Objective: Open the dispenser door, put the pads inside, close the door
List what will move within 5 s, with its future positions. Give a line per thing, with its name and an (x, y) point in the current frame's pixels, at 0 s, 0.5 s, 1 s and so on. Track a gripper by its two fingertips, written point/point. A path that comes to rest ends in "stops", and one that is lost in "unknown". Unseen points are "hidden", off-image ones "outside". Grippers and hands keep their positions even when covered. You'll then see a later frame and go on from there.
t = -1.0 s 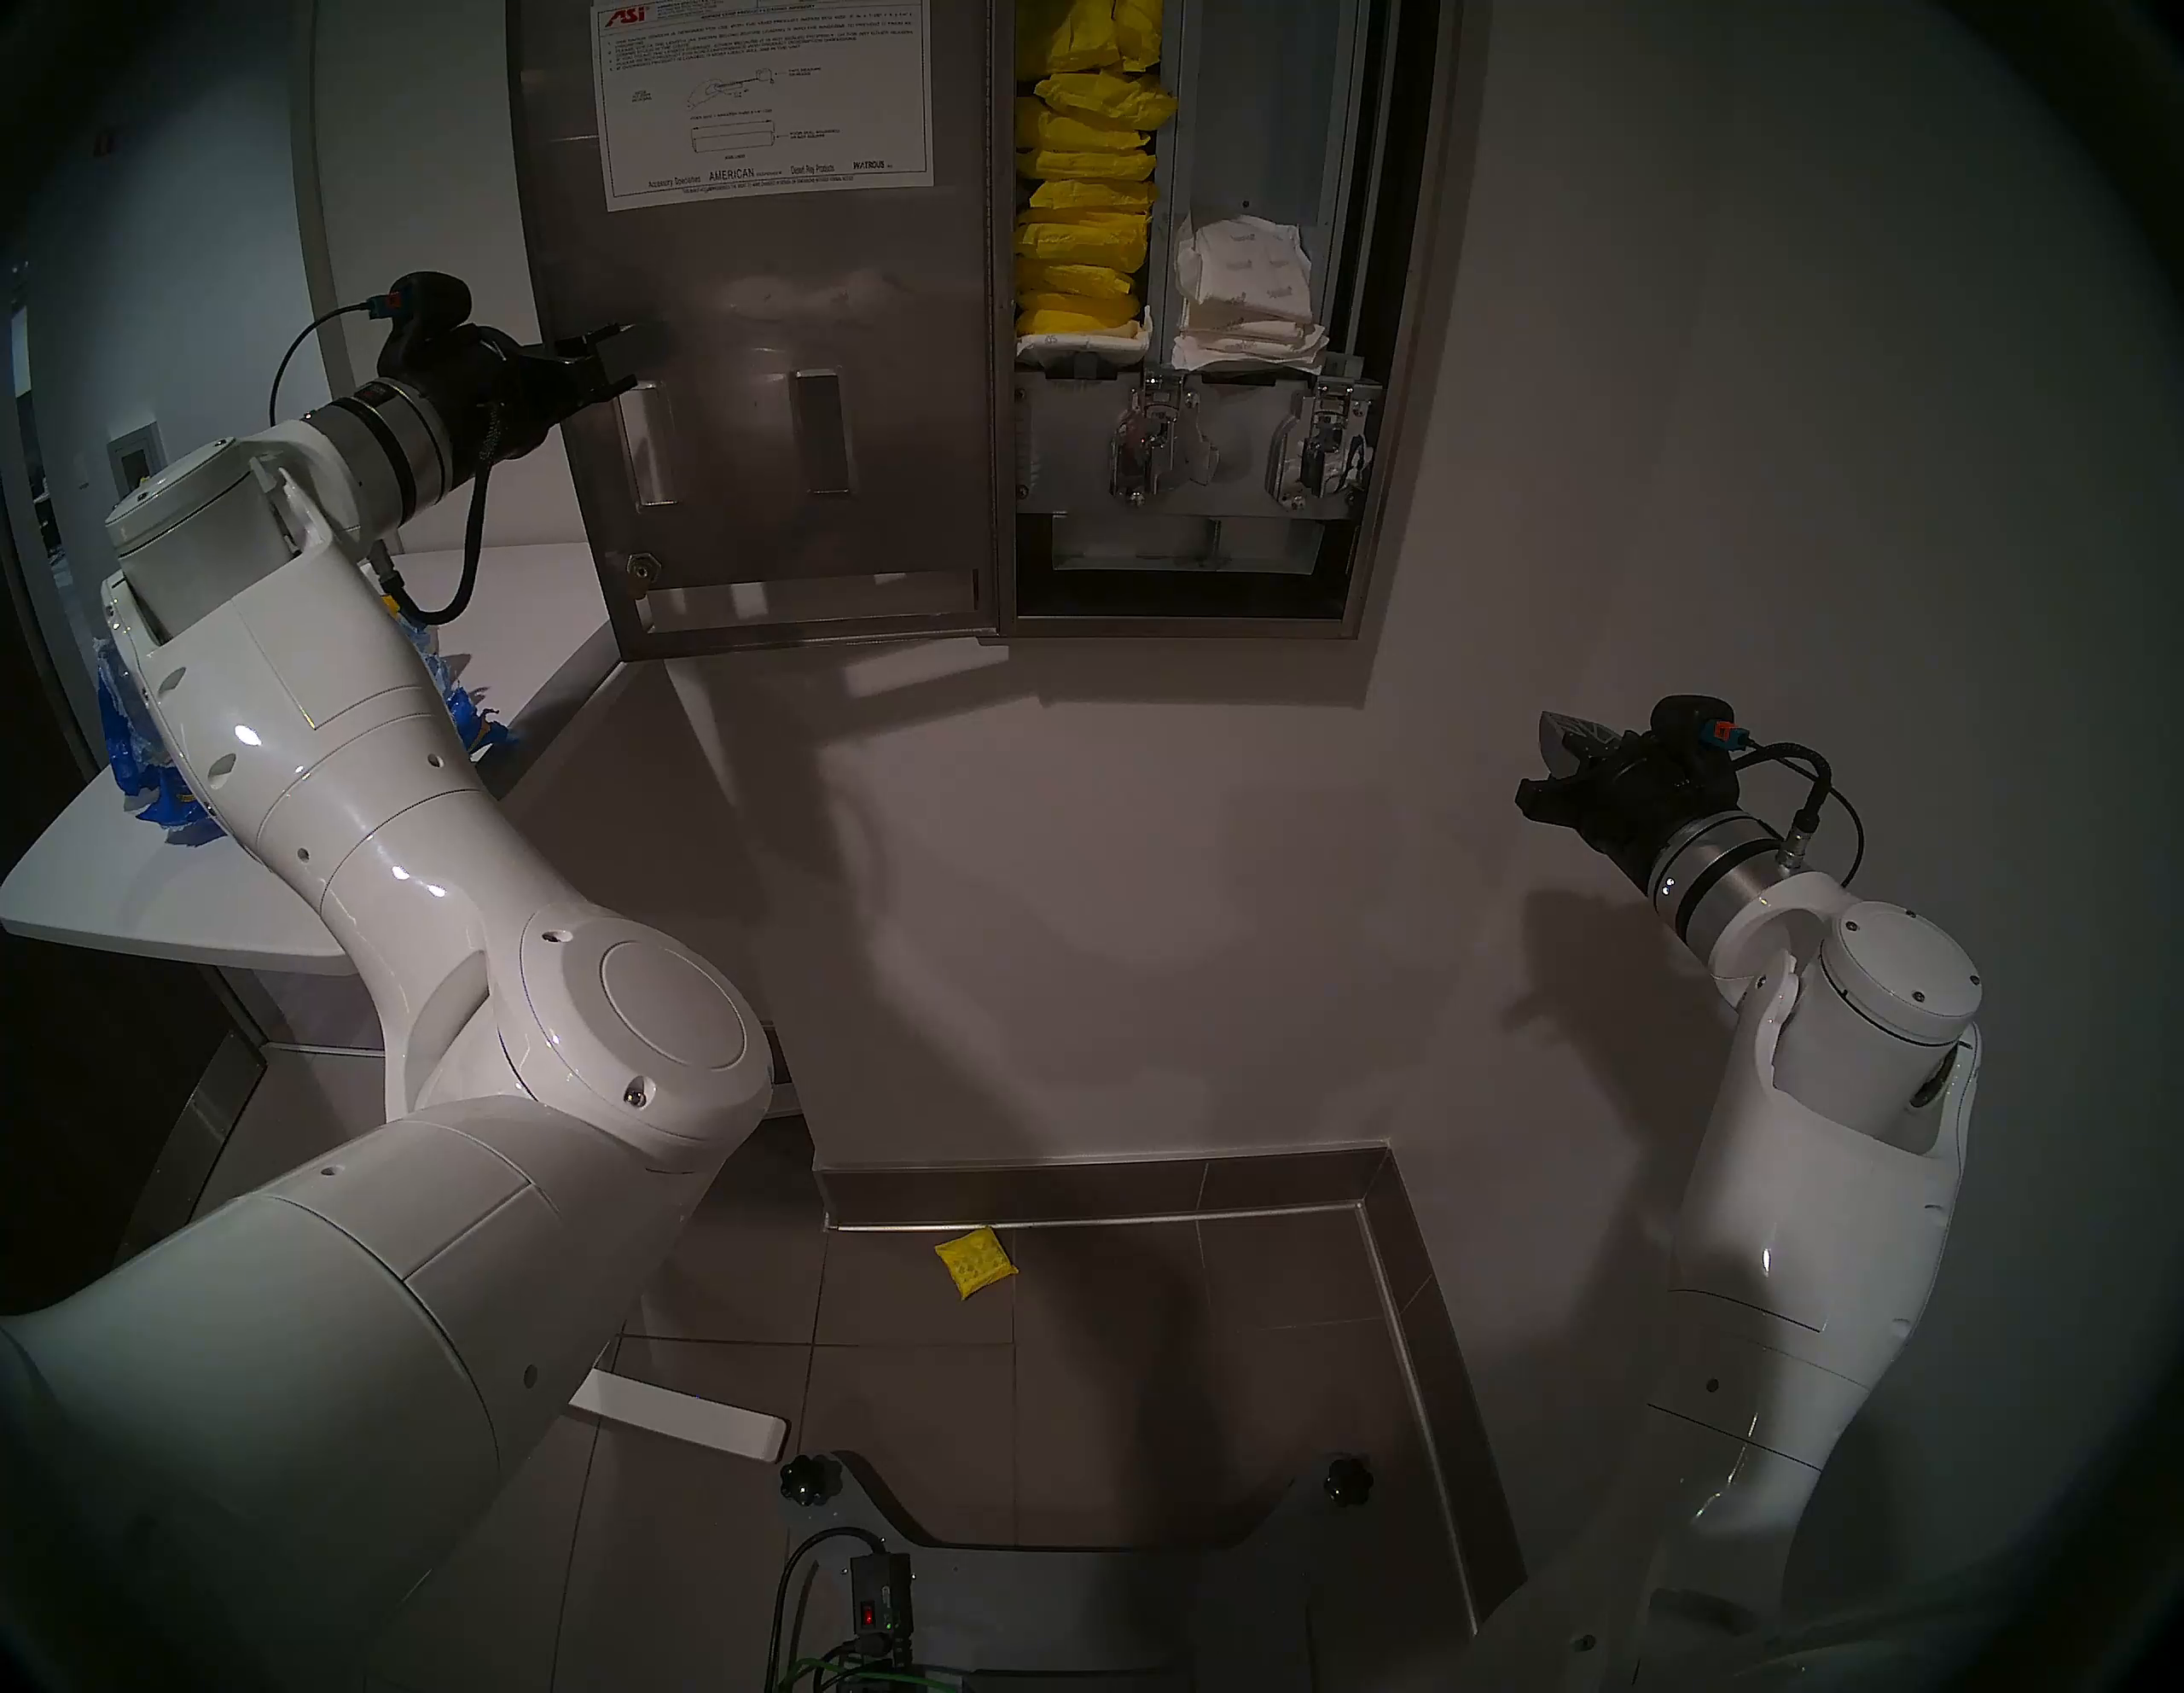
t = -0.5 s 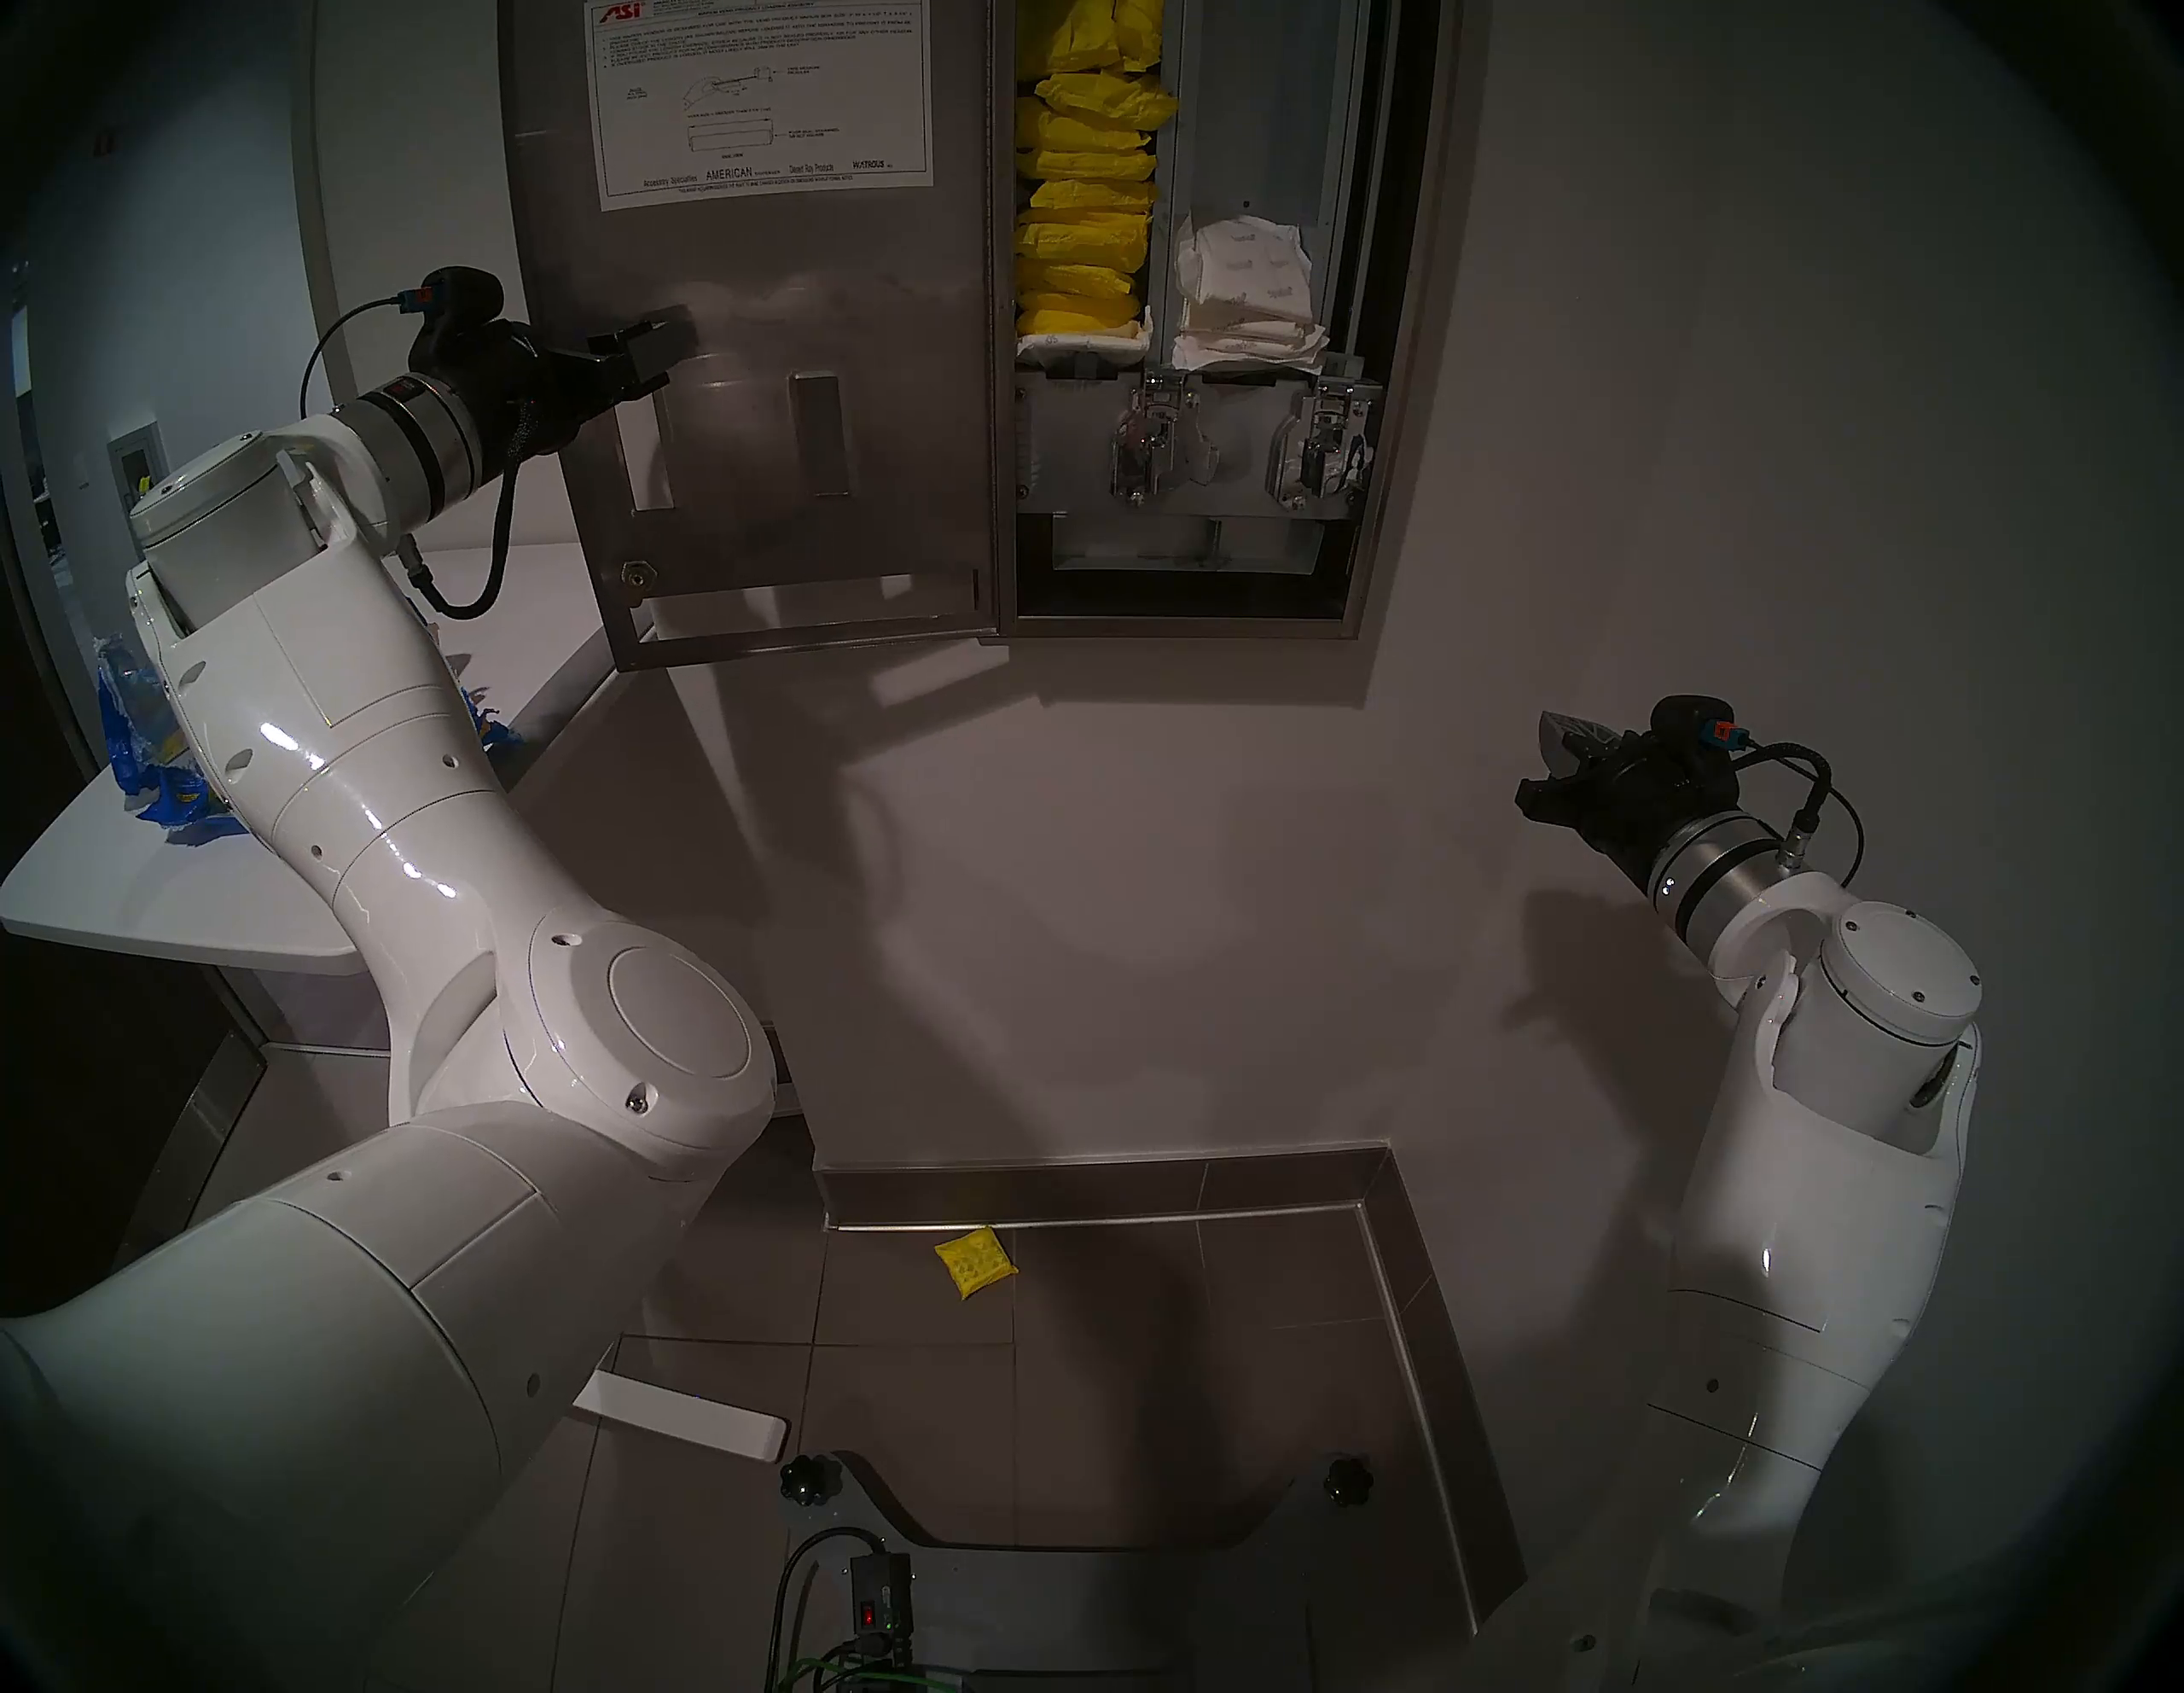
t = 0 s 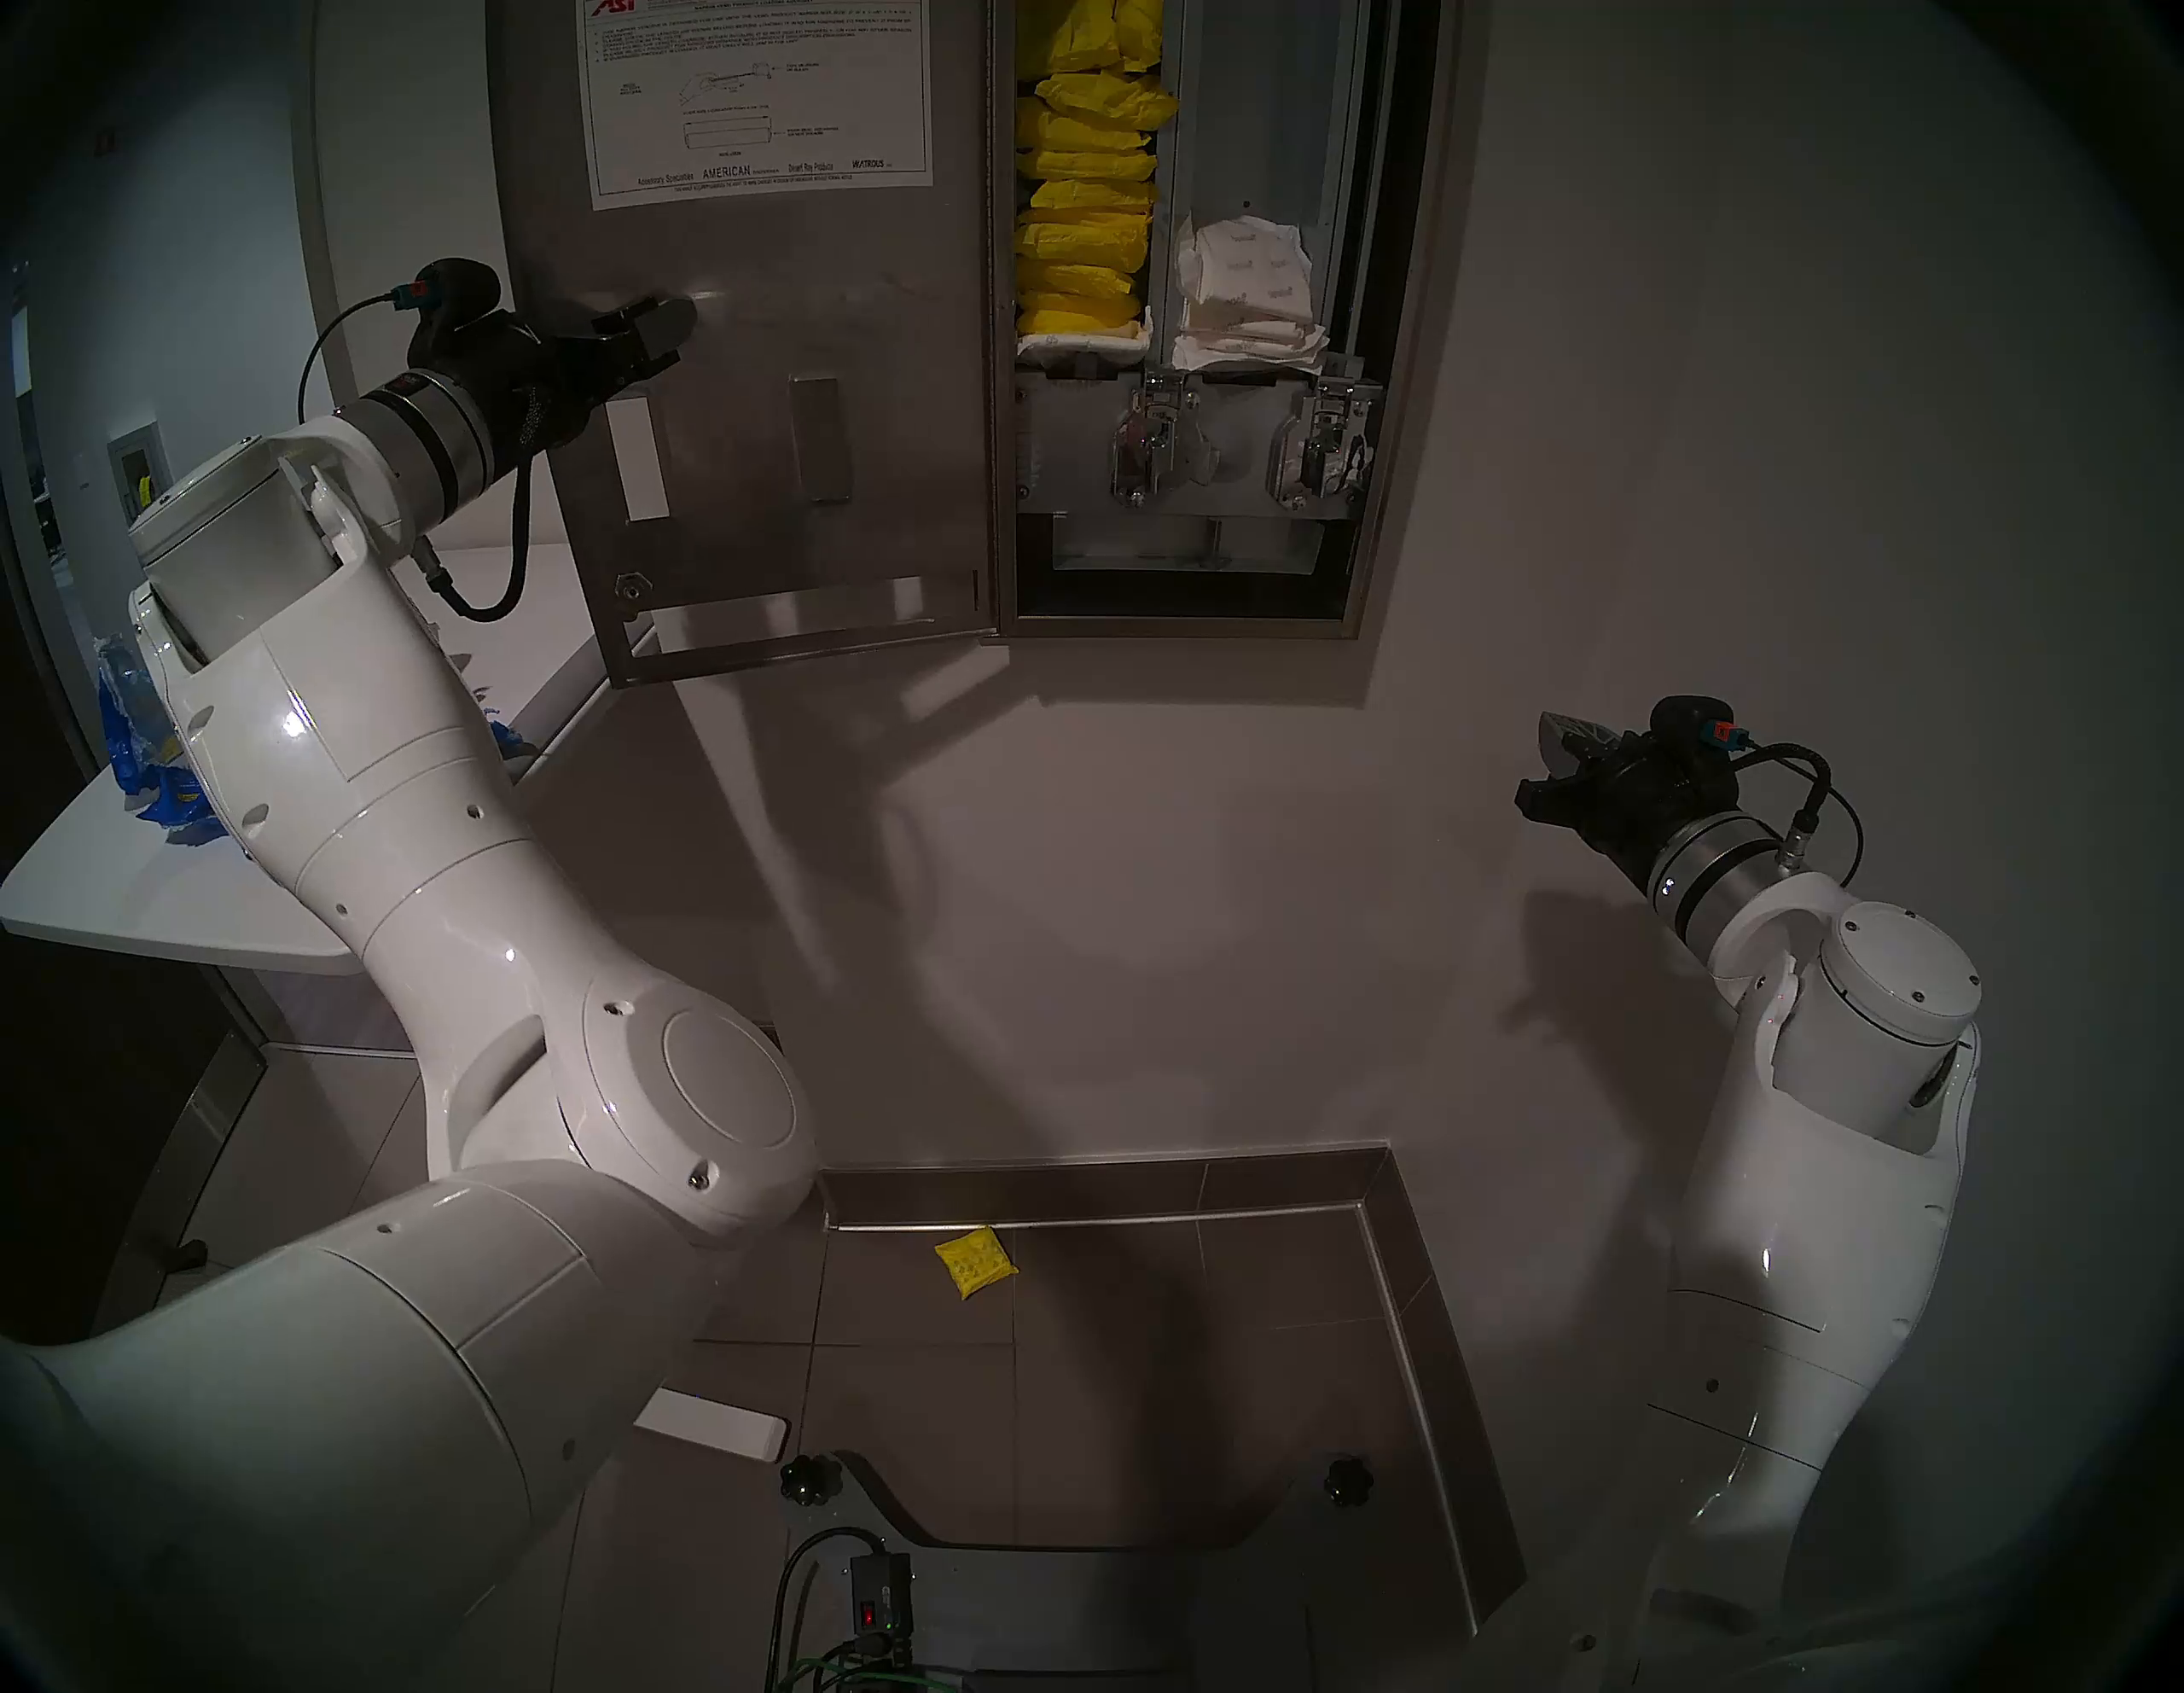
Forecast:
stainless steel dispenser door: (761, 314) (755, 322) (760, 332) (791, 351) (913, 382) (956, 389) (989, 389) (1045, 380) (1105, 369) (1165, 357) (1200, 346)
robot's left gripper: (562, 346)/(647, 322) (549, 337)/(639, 298) (547, 323)/(645, 276) (626, 270)/(730, 226) (728, 239)/(827, 196) (709, 293)/(788, 258) (684, 385)/(729, 360) (780, 429)/(784, 427) (903, 395)/(907, 393) (944, 396)/(947, 395) (981, 433)/(985, 432)

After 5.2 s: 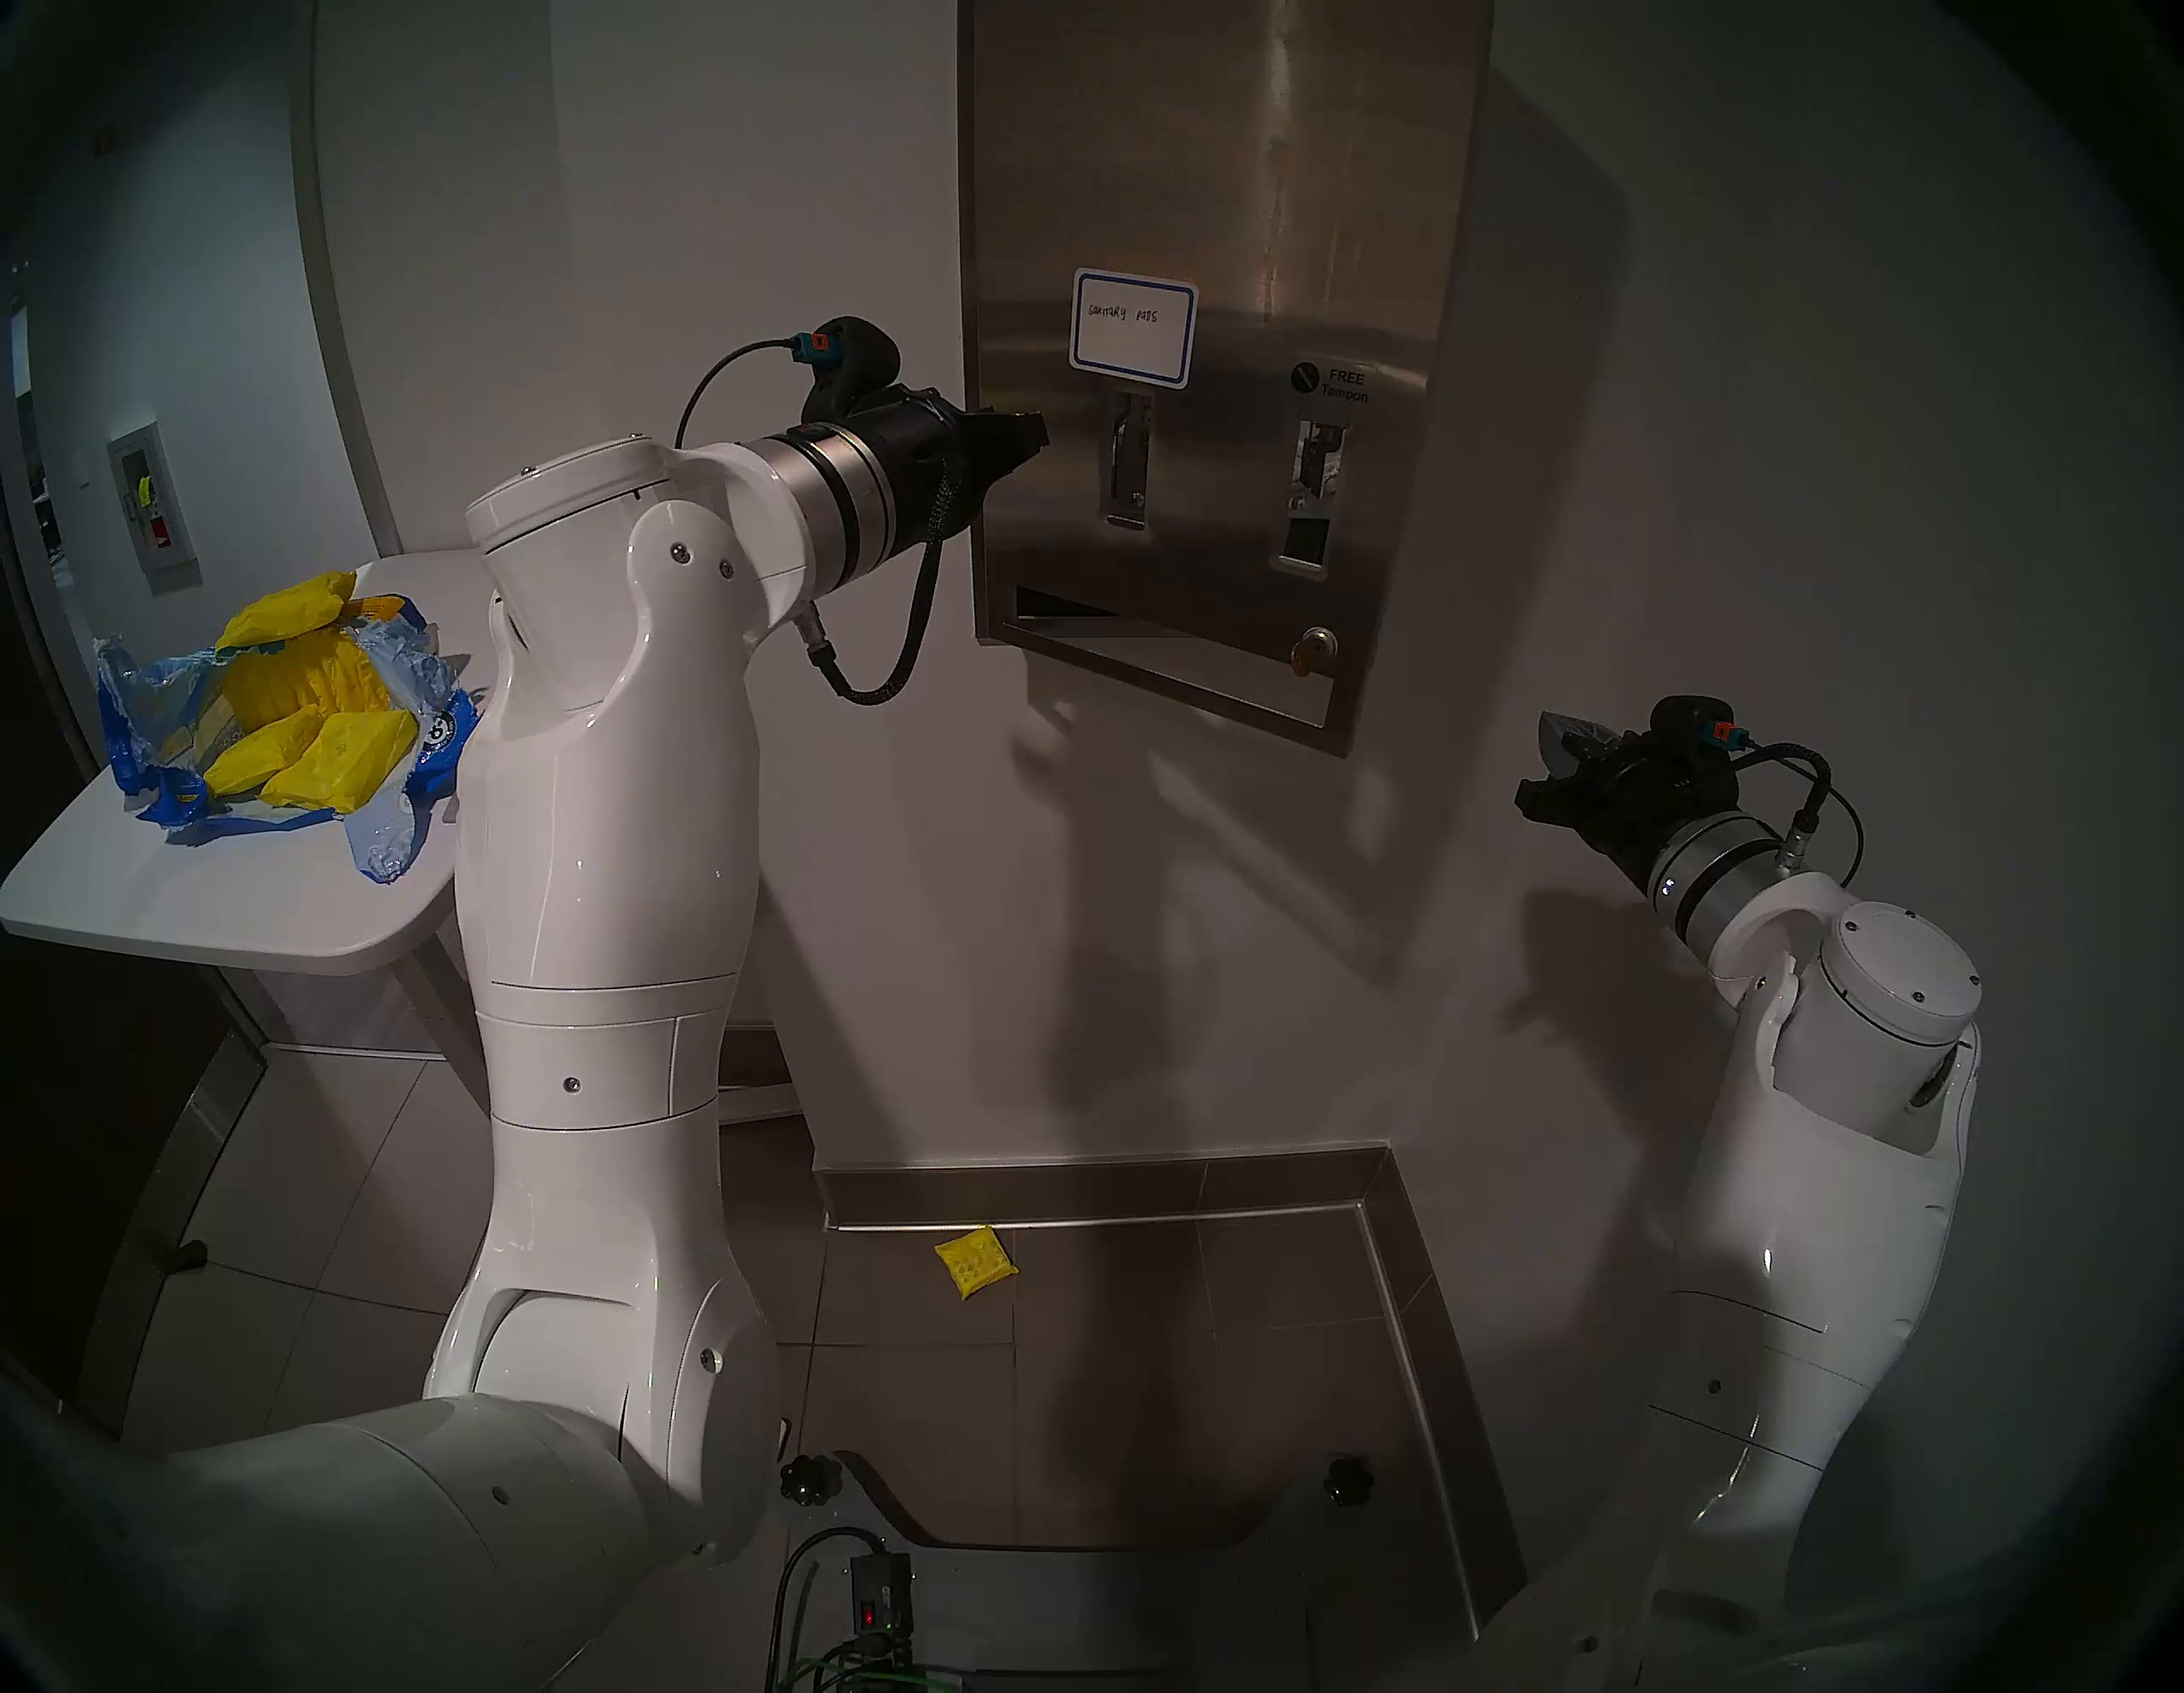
robot's left gripper: (985, 440)/(989, 439) (981, 451)/(985, 449) (988, 453)/(992, 452) (1033, 460)/(1037, 460) (1053, 494)/(1057, 494) (1083, 489)/(1087, 489) (1089, 486)/(1093, 485) (1005, 516)/(1008, 516) (870, 547)/(874, 546) (687, 663)/(691, 662) (630, 776)/(635, 774)

